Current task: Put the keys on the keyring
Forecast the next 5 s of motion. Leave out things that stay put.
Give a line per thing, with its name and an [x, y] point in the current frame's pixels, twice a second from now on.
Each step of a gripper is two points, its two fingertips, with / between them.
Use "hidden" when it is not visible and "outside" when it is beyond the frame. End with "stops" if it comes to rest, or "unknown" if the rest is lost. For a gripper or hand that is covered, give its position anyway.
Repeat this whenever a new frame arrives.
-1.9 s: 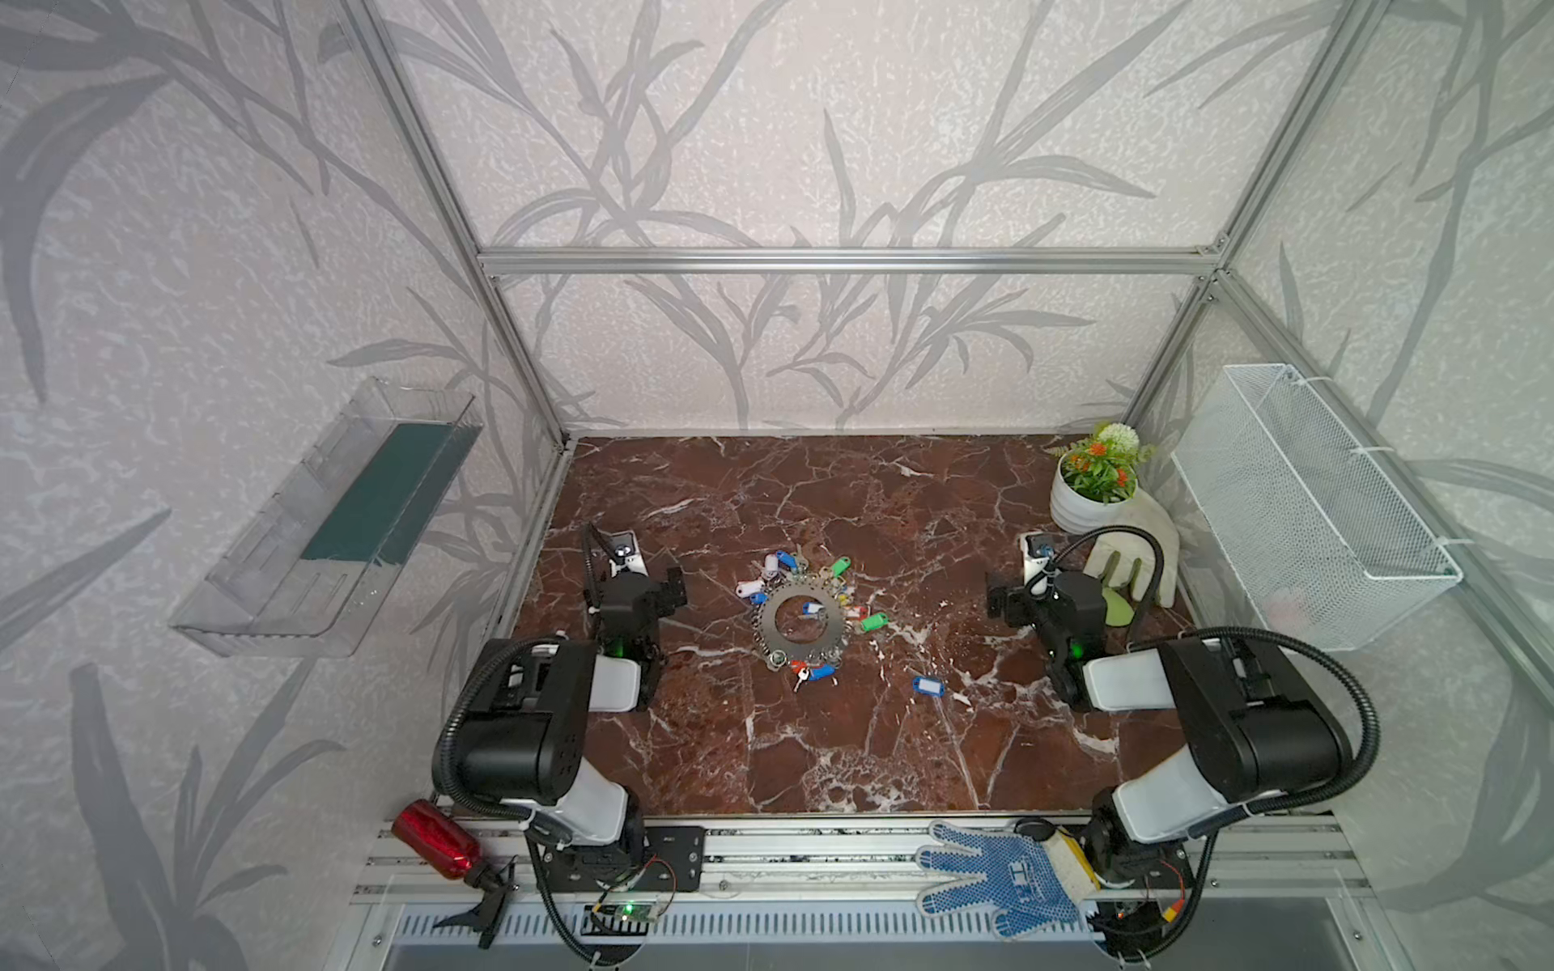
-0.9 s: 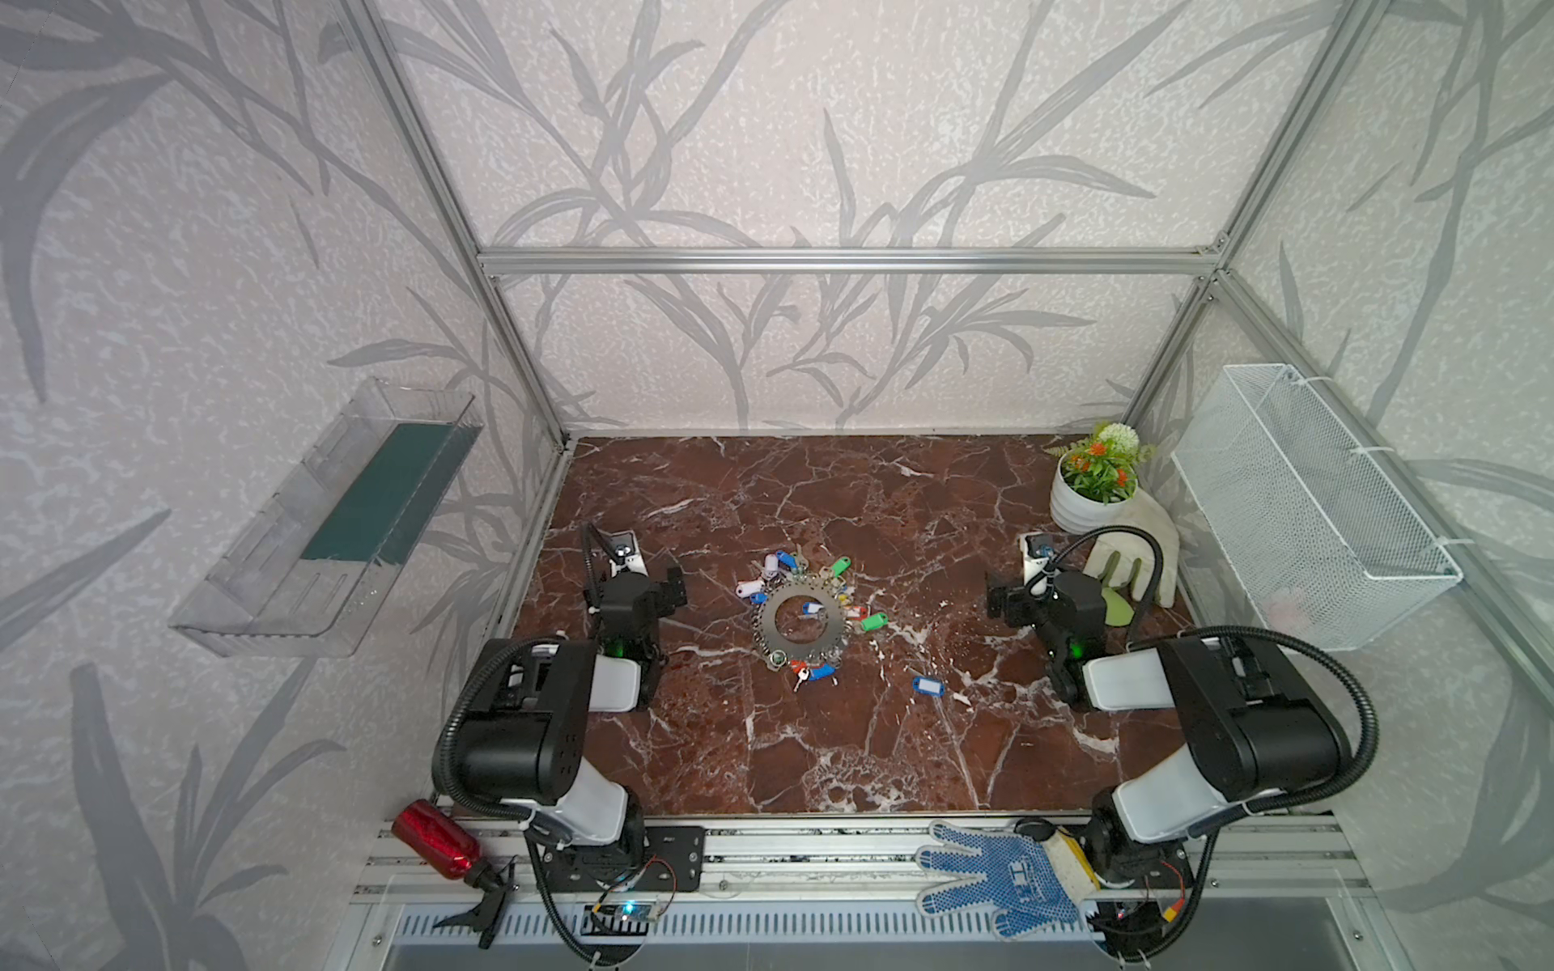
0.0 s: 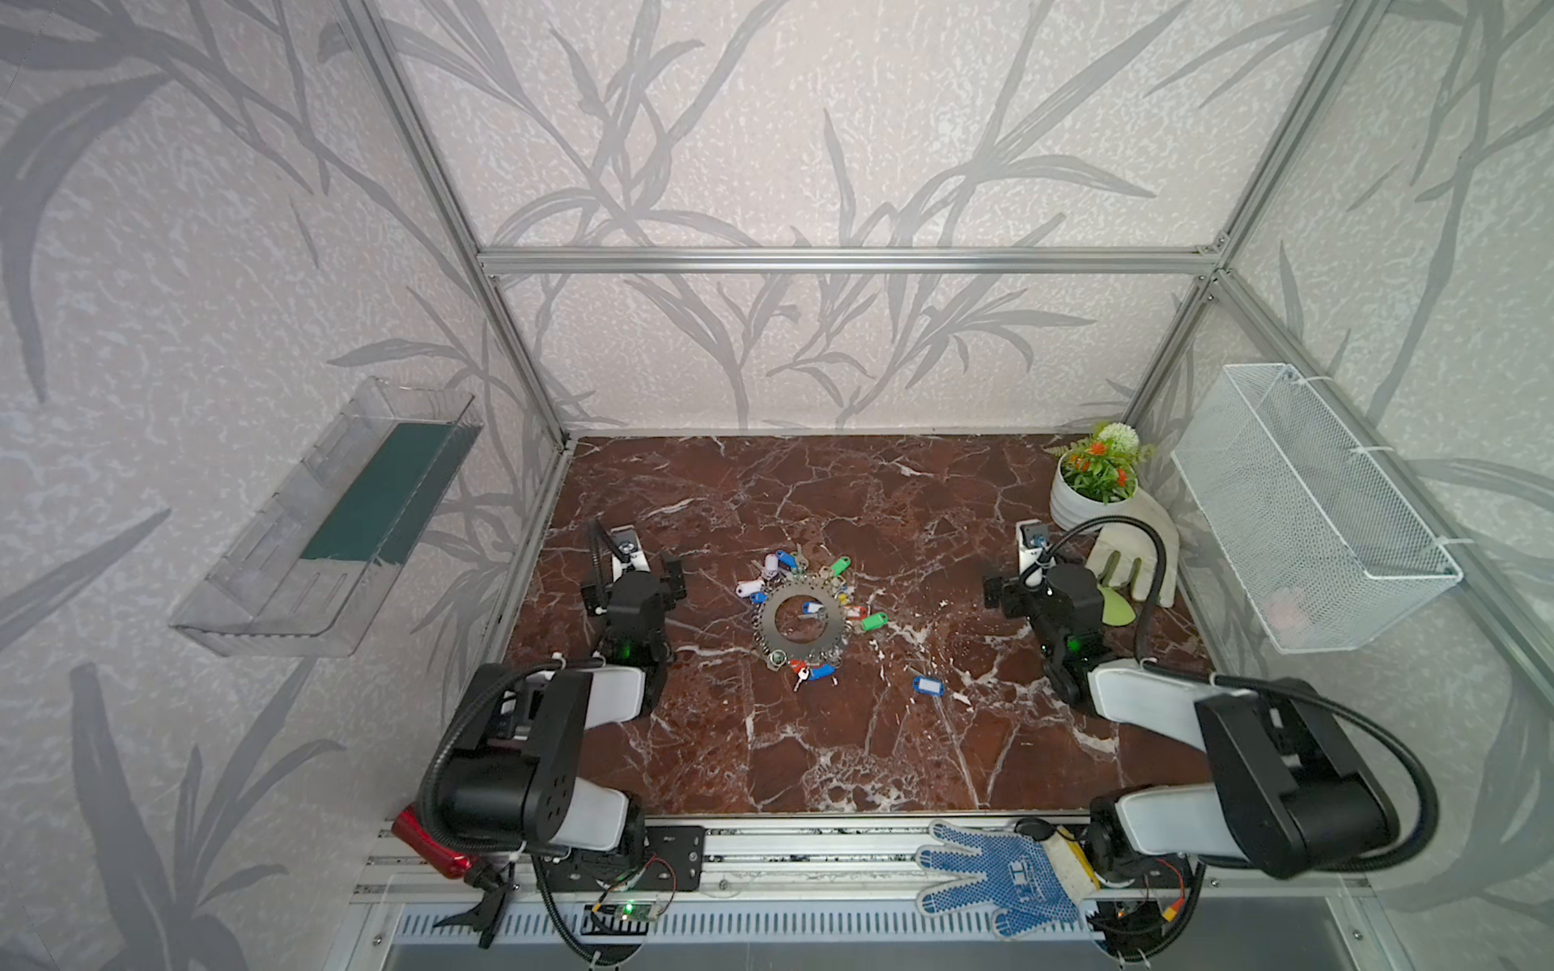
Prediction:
metal keyring disc with tagged keys: [804, 619] [804, 619] [804, 619] [804, 619] [804, 619] [808, 620] [813, 621] [868, 618] [889, 612] stops
robot's left gripper: [598, 566]/[658, 554] [599, 570]/[644, 529] [683, 605]/[715, 577] [702, 612]/[743, 595] [687, 615]/[731, 601] [681, 613]/[724, 598] [682, 613]/[724, 597] [688, 615]/[728, 598] [772, 623]/[803, 619] [829, 627]/[850, 631] [834, 623]/[847, 627]
robot's right gripper: [991, 559]/[1050, 550] [1033, 503]/[1087, 523] [1018, 519]/[1065, 544] [876, 570]/[905, 560] [812, 608]/[824, 599] [808, 628]/[816, 620] [823, 628]/[832, 623] [882, 611]/[891, 608] [893, 591]/[907, 587] [934, 574]/[961, 574] [926, 573]/[952, 573]

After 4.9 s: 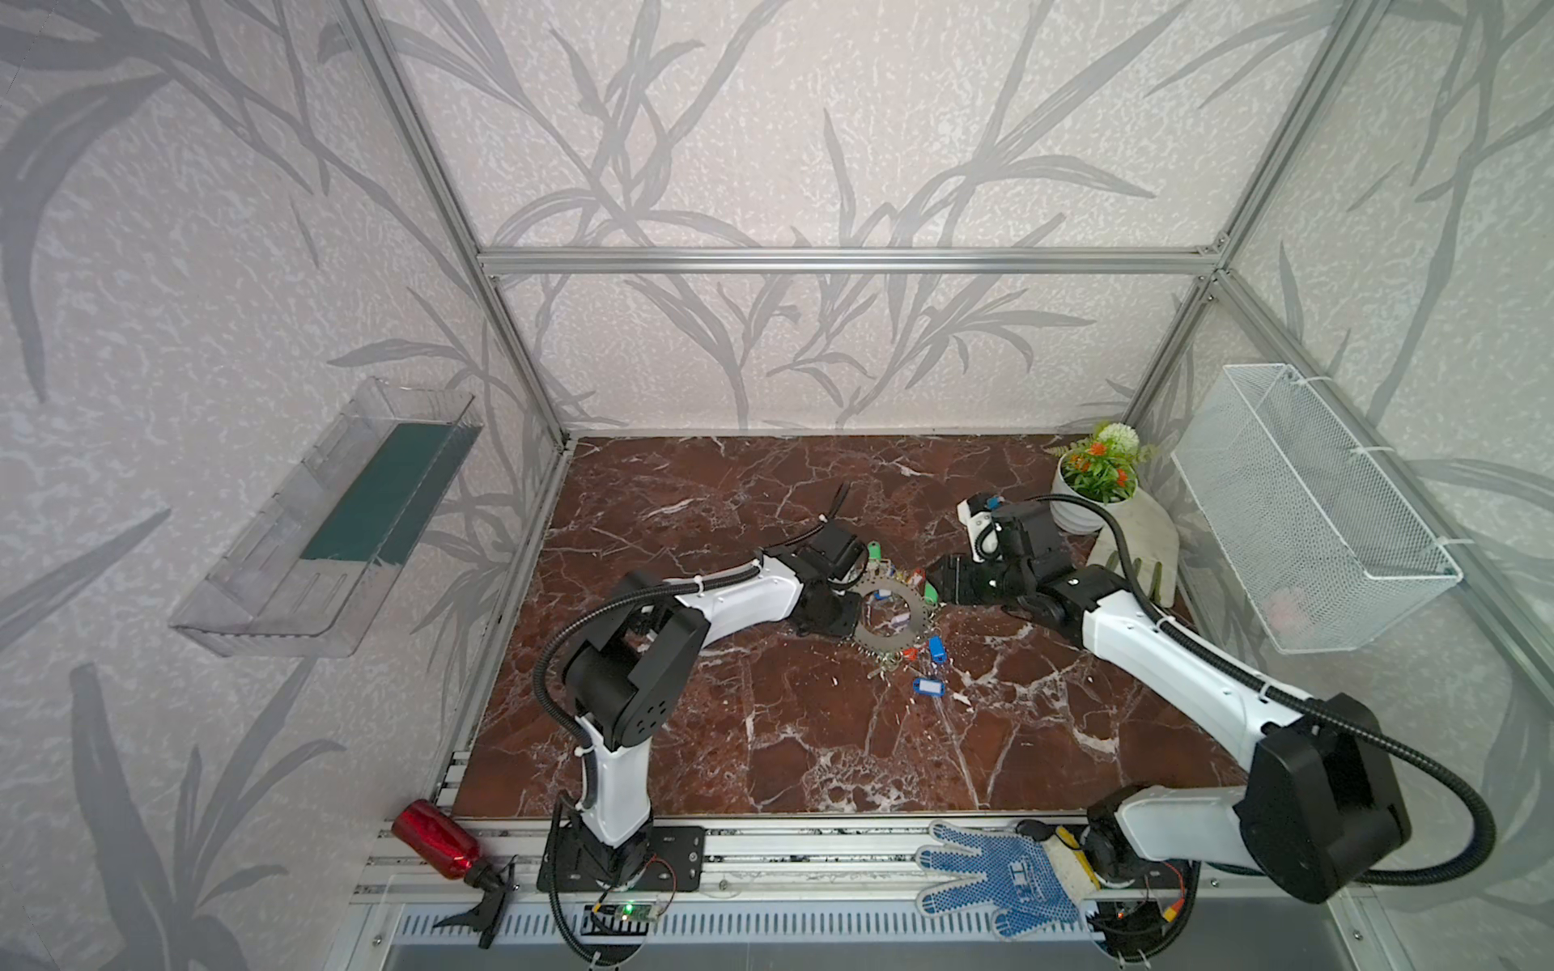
robot's left gripper: [834, 623]/[847, 627] [831, 619]/[844, 622] [833, 620]/[844, 624] [836, 615]/[839, 616] [838, 616]/[838, 616] [857, 608]/[857, 608] [858, 585]/[858, 585] [877, 573]/[877, 573] stops
robot's right gripper: [928, 573]/[953, 573] [924, 573]/[948, 574] [922, 575]/[946, 575] [921, 574]/[944, 574] [921, 575]/[944, 575] [920, 574]/[943, 575] [919, 575]/[941, 576] [909, 577]/[933, 577] [891, 593]/[916, 588] [882, 609]/[893, 604] [883, 605]/[887, 603]

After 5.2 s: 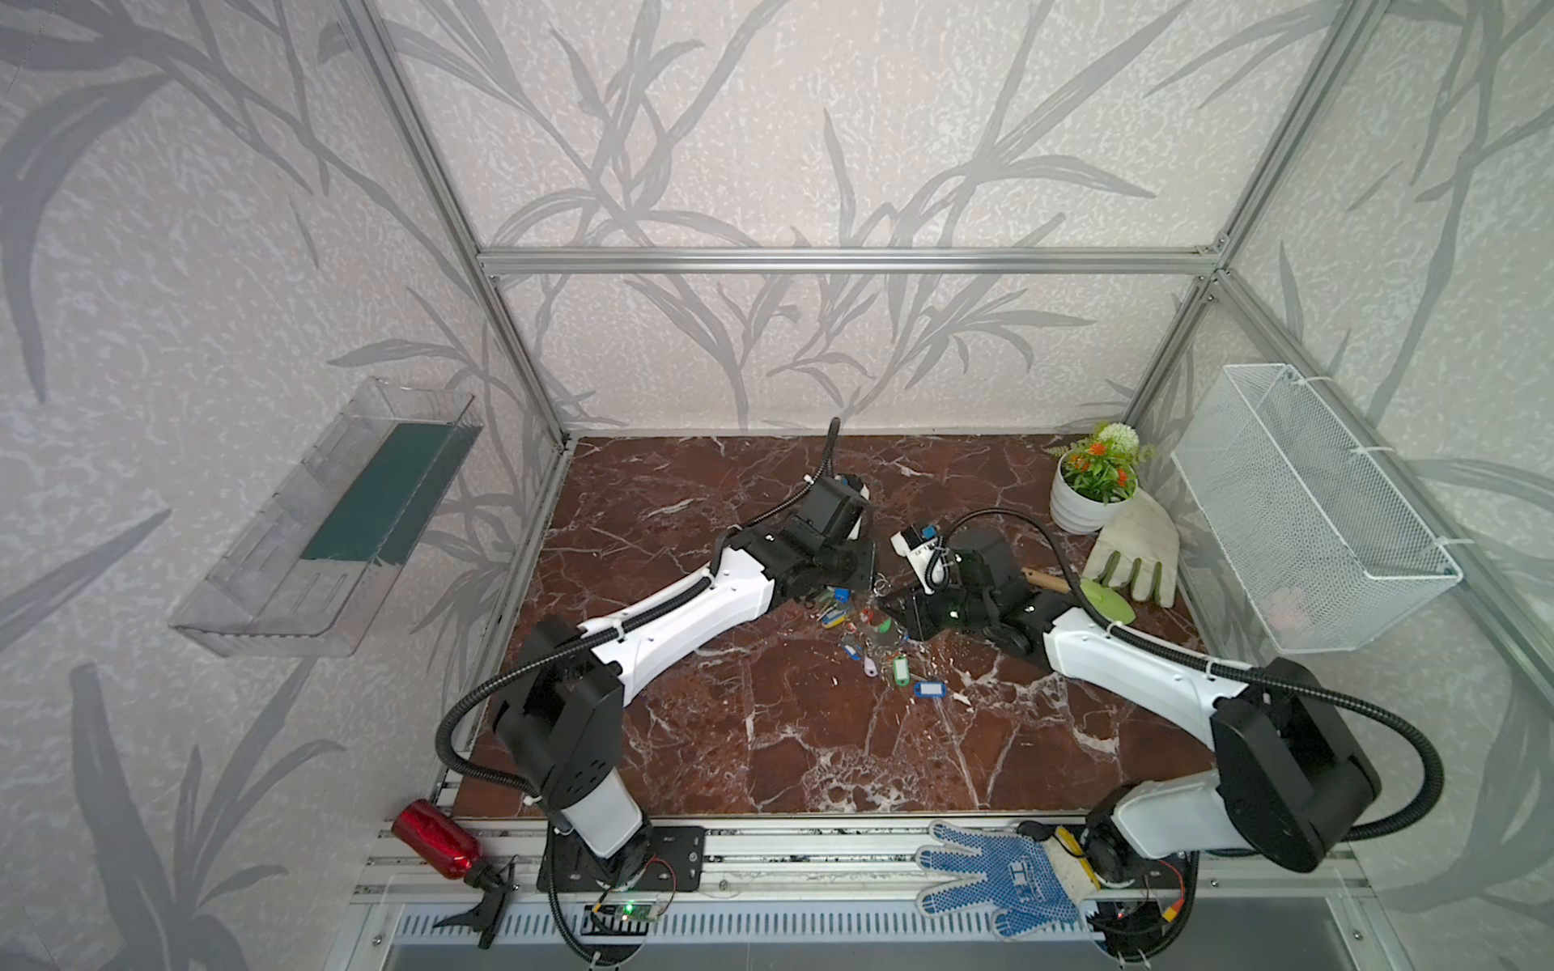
metal keyring disc with tagged keys: [869, 609] [864, 590] [856, 578] [847, 566] stops
robot's left gripper: [865, 559]/[865, 559] [824, 513]/[839, 512] [771, 521]/[797, 520] [759, 528]/[785, 526] [796, 543]/[814, 546] [827, 558]/[836, 562] [833, 543]/[840, 543] stops
robot's right gripper: [882, 602]/[886, 600] [879, 579]/[882, 577] [875, 564]/[878, 561] stops

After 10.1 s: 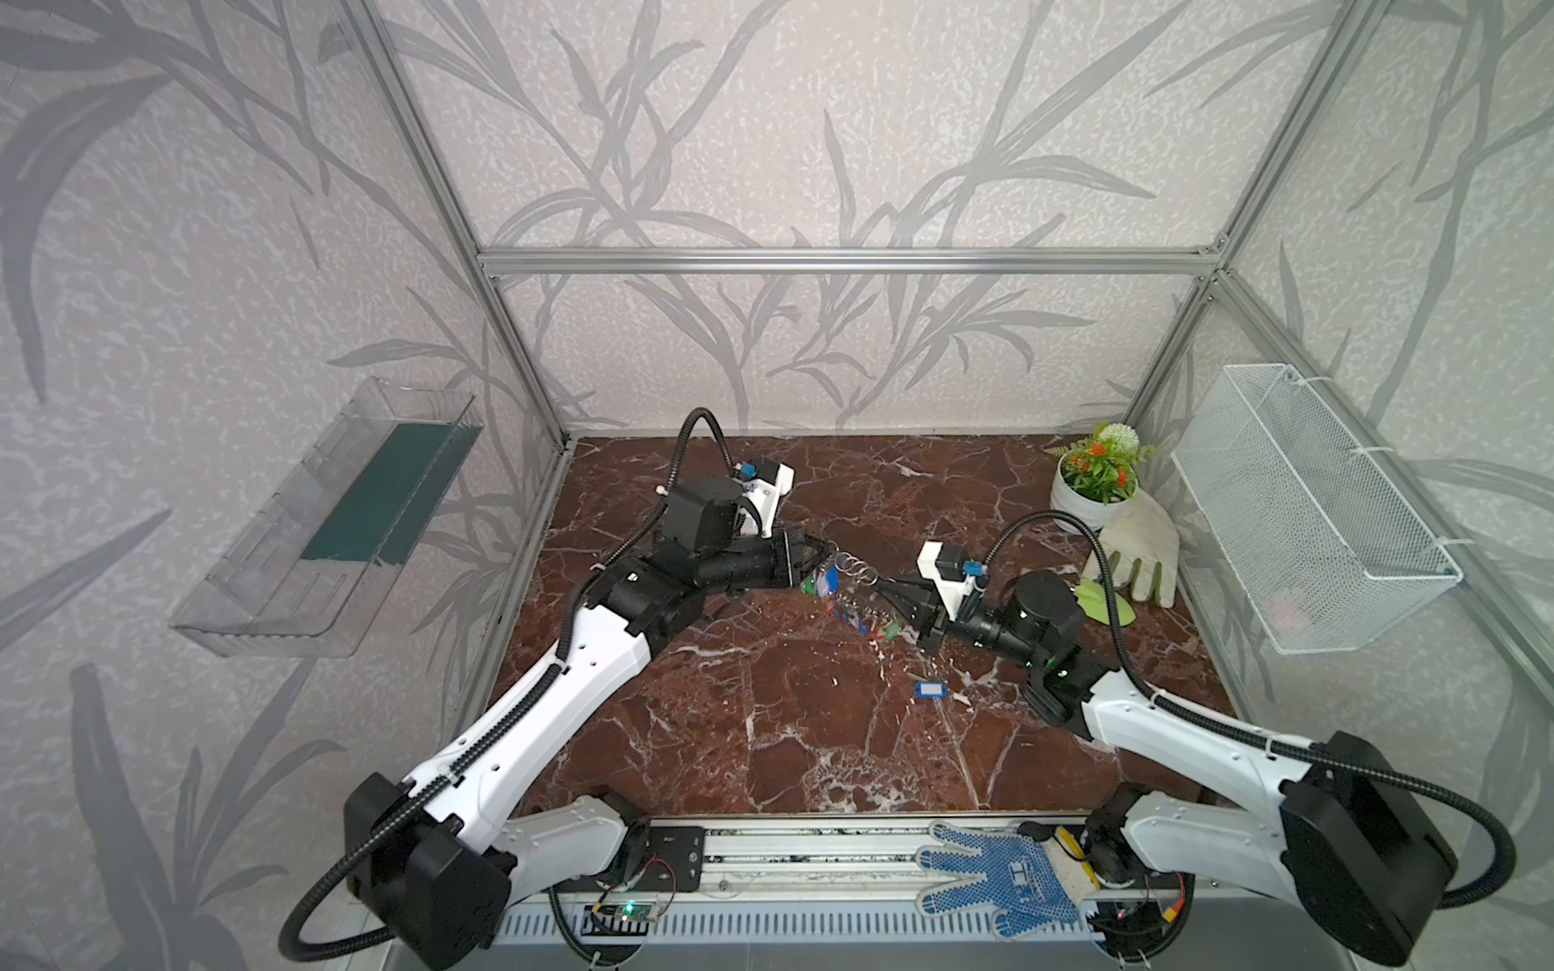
metal keyring disc with tagged keys: [860, 585] [865, 593] [870, 601] [874, 601] [877, 600] [879, 597] [864, 597] [868, 597] [870, 596] [865, 603] [854, 622]
robot's left gripper: [829, 548]/[829, 548] [826, 540]/[826, 540] [835, 535]/[835, 535] [841, 540]/[841, 540] [854, 542]/[854, 542] [859, 537]/[859, 537] [860, 539]/[860, 539] [860, 537]/[860, 537] [860, 536]/[860, 536] [860, 535]/[860, 535] [795, 524]/[810, 541]
robot's right gripper: [872, 583]/[874, 579] [875, 583]/[876, 579] [880, 581]/[887, 566] [902, 535]/[914, 517] [883, 530]/[887, 521] [872, 541]/[873, 535] [871, 538]/[871, 537] [869, 538]/[869, 536] [866, 542]/[866, 538] [866, 540]/[866, 539] [862, 564]/[863, 563]

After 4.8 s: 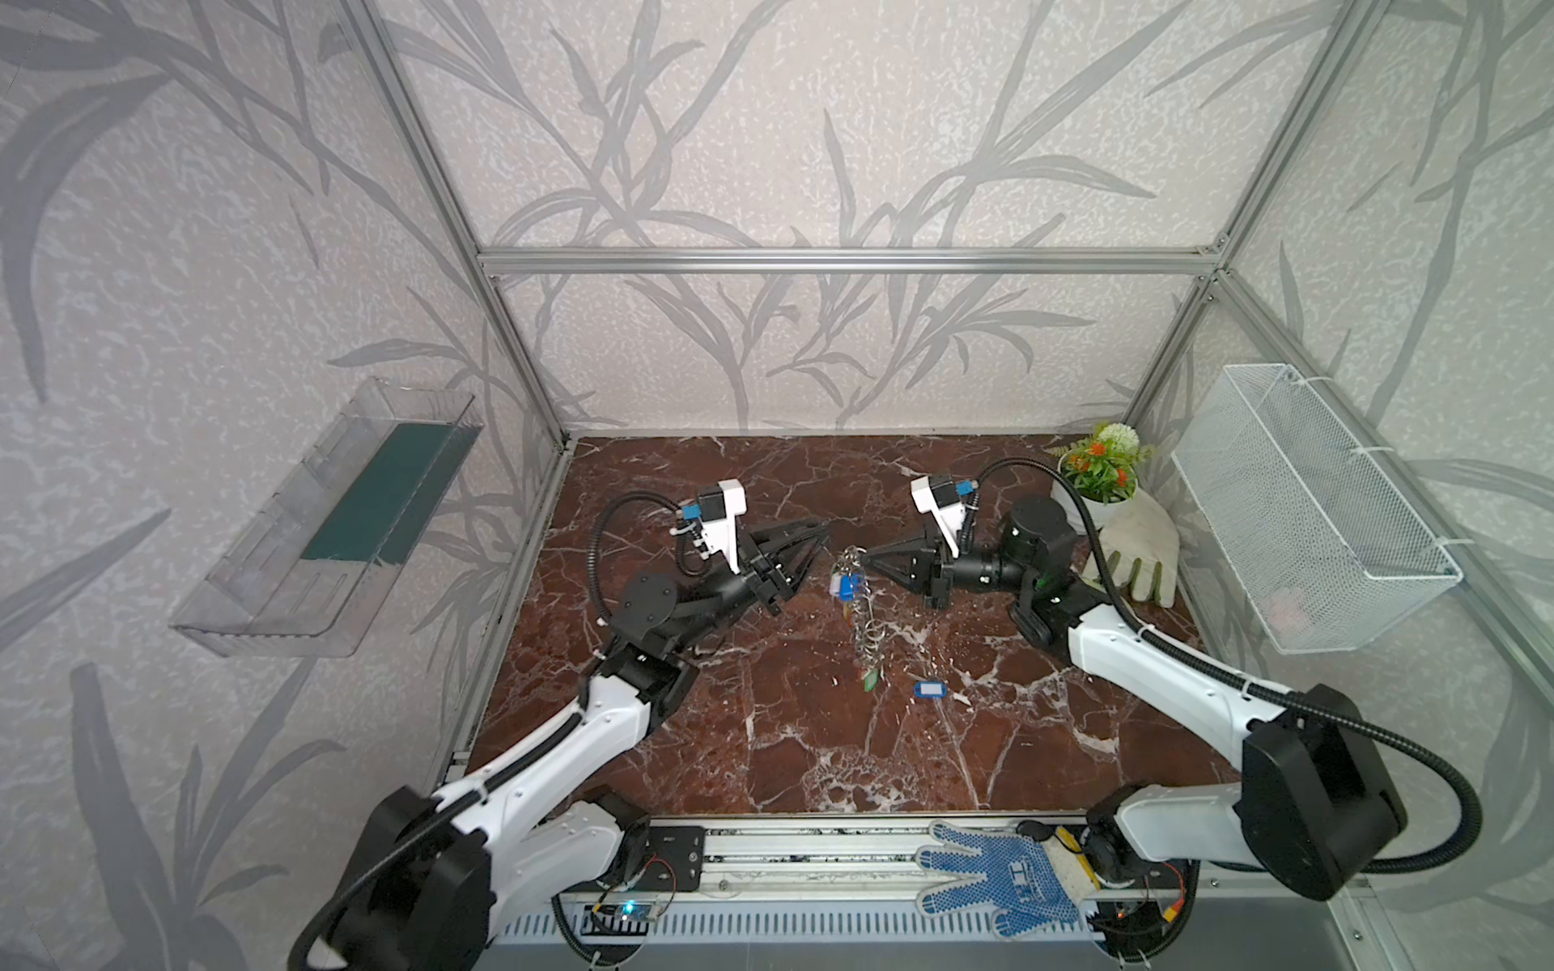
metal keyring disc with tagged keys: [862, 614] [846, 638] [838, 663] [857, 653] [863, 637] [861, 633] [864, 639] stops
robot's left gripper: [817, 520]/[827, 530] [769, 555]/[802, 598] [807, 580]/[820, 607] [830, 587]/[838, 608] [845, 577]/[852, 593] [848, 572]/[855, 587] [853, 578]/[857, 587] [857, 577]/[861, 587] [864, 586]/[864, 586] [851, 597]/[851, 597] [850, 594]/[850, 594]
robot's right gripper: [863, 557]/[863, 556] [858, 585]/[858, 583] [855, 611]/[855, 609] [863, 595]/[863, 594] [870, 579]/[870, 578] stops

